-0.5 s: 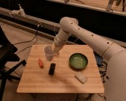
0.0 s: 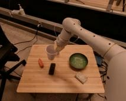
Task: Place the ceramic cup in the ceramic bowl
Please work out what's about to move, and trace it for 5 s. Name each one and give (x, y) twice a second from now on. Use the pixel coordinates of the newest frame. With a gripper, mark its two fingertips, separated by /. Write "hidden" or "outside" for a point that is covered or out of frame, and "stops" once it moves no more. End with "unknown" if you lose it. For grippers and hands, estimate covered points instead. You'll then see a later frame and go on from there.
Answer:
pale ceramic cup: (51, 52) (54, 51) (57, 51) (60, 49) (64, 48) (65, 49) (70, 49) (71, 49) (74, 50) stops
robot's right gripper: (55, 53)/(59, 53) (58, 51)/(62, 52) (62, 52)/(66, 52) (64, 50)/(68, 51) (68, 49)/(72, 50) (68, 51)/(73, 52) (74, 50)/(78, 51) (75, 51)/(78, 52) (77, 52)/(81, 53) (78, 52)/(82, 53) (77, 53)/(81, 55)

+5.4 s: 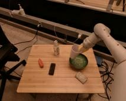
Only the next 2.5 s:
pale ceramic cup: (75, 52) (75, 51) (73, 52) (72, 53) (74, 53) (74, 54)
robot's right gripper: (78, 53)/(82, 54) (78, 53)/(82, 54) (79, 54)/(82, 56) (75, 54)/(79, 55) (79, 54)/(82, 56) (76, 55)/(80, 56)

